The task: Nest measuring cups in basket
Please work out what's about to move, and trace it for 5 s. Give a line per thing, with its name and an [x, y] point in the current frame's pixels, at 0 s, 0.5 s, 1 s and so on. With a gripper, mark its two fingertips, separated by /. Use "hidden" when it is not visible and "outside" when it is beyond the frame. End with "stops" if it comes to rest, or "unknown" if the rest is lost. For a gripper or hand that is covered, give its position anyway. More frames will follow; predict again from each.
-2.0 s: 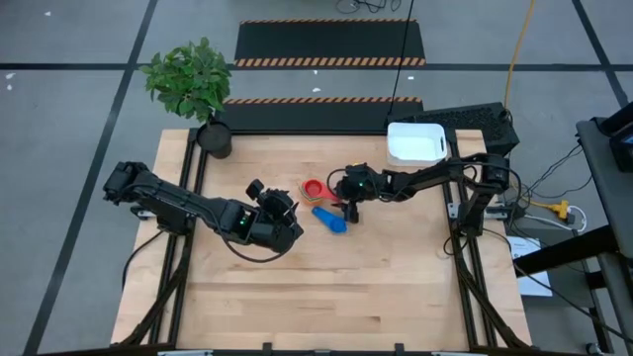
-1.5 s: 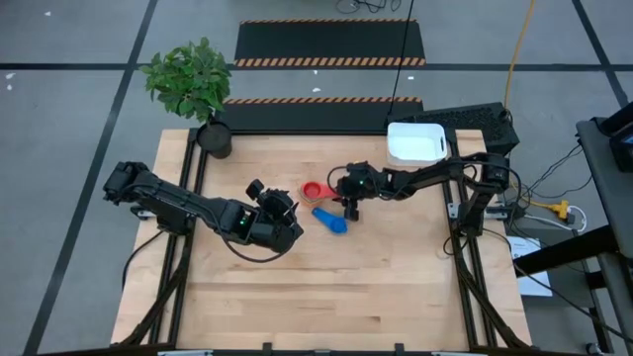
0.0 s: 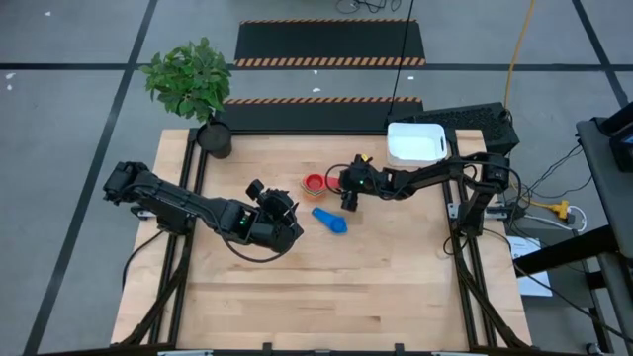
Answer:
robot's left gripper: [289, 191]/[298, 201] [289, 191]/[298, 202] [291, 196]/[299, 206] [297, 206]/[305, 217] [300, 210]/[309, 221] stops
robot's right gripper: [335, 188]/[340, 173] [340, 188]/[344, 173] [353, 191]/[358, 176] [353, 235]/[349, 217] [355, 243]/[351, 229] [350, 240]/[346, 227] [343, 235]/[338, 224] stops

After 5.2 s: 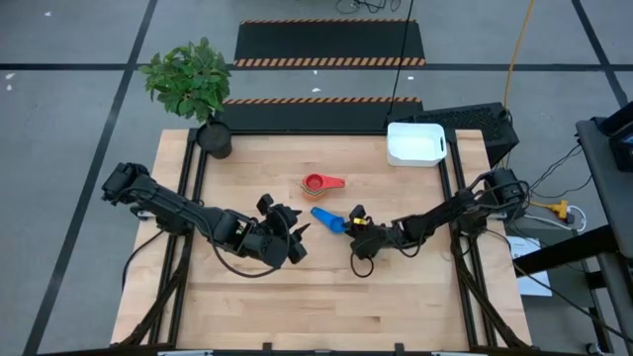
robot's right gripper: [345, 231]/[343, 226] [342, 235]/[340, 230] [341, 233]/[341, 233] [341, 233]/[341, 233] [343, 231]/[342, 229] [338, 235]/[334, 228] [339, 230]/[335, 223] [338, 228]/[336, 224] [336, 229]/[336, 228] [336, 234]/[335, 234] [348, 238]/[348, 238]

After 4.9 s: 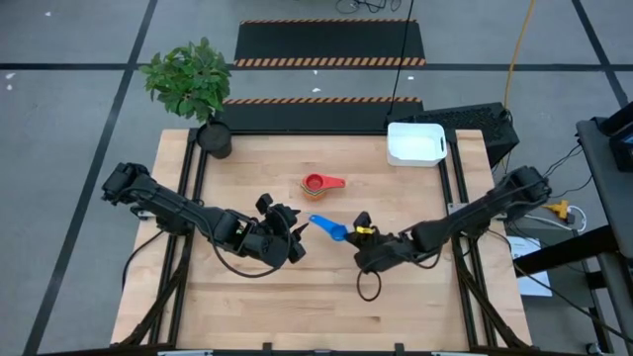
blue measuring cup: [330, 228] [346, 236] [350, 254] [361, 267] [379, 269] [377, 276] [370, 278] [369, 277] [367, 276] [365, 274] [369, 278]
robot's left gripper: [301, 211]/[309, 222] [301, 211]/[309, 222] [301, 211]/[309, 223] [305, 211]/[312, 223] [329, 224]/[334, 239] [344, 238]/[348, 255] [346, 264]/[346, 284] [353, 263]/[354, 283] [357, 257]/[357, 277] [356, 258]/[355, 279] [371, 267]/[370, 288]
robot's right gripper: [346, 237]/[345, 237] [364, 243]/[364, 243] [371, 258]/[371, 258] [382, 270]/[381, 269] [397, 271]/[396, 270] [390, 278]/[390, 277] [386, 280]/[386, 278] [385, 279]/[385, 278] [381, 276]/[381, 275] [381, 276]/[380, 275] [388, 281]/[387, 280]

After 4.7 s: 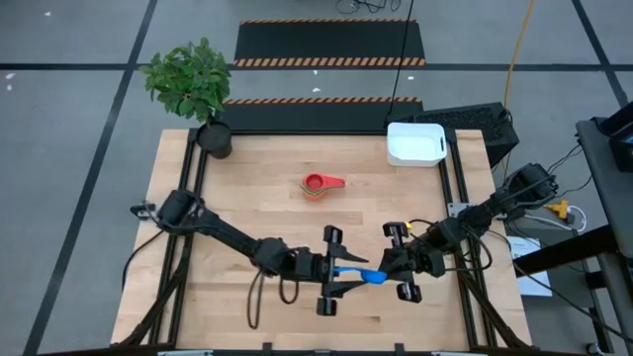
blue measuring cup: [364, 274] [372, 281] [372, 281] [369, 278] [336, 244] [317, 220] [321, 215] [324, 215] [323, 203] [319, 200] [318, 199]
robot's left gripper: [367, 264]/[365, 284] [367, 270]/[366, 291] [369, 280]/[369, 281] [370, 275]/[370, 276] [342, 252]/[342, 253] [315, 212]/[315, 213] [323, 214]/[323, 214] [326, 211]/[326, 212] [325, 200]/[325, 201] [321, 197]/[321, 197] [320, 196]/[320, 196]
robot's right gripper: [381, 276]/[380, 275] [388, 281]/[387, 280] [387, 280]/[387, 279] [379, 275]/[378, 269] [354, 244]/[356, 234] [347, 222]/[349, 215] [355, 228]/[359, 222] [351, 225]/[354, 219] [338, 215]/[339, 209] [335, 206]/[335, 196] [333, 203]/[333, 199]

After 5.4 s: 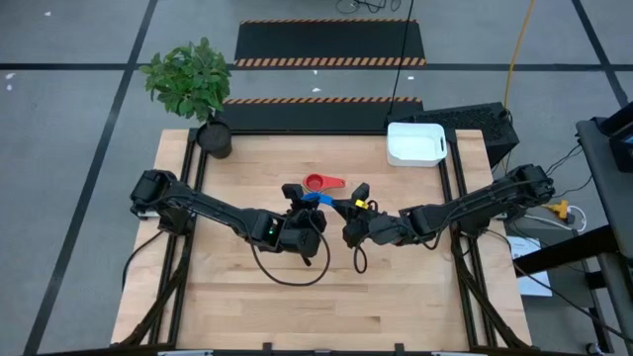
blue measuring cup: [318, 199] [318, 200] [318, 200] [318, 199] [319, 196] [319, 192] [319, 187] [316, 183] [313, 180] [315, 176] [317, 176]
robot's left gripper: [320, 196]/[320, 196] [320, 197]/[320, 197] [320, 197]/[320, 197] [319, 194]/[320, 198] [304, 185]/[310, 196] [289, 184]/[295, 193] [290, 191]/[296, 200] stops
robot's right gripper: [333, 202]/[333, 200] [334, 201]/[334, 196] [333, 201]/[333, 199] [333, 200]/[333, 200] [338, 188]/[338, 188] [331, 185]/[331, 185] [338, 181]/[338, 181] [328, 180]/[328, 180] [327, 176]/[327, 176] stops

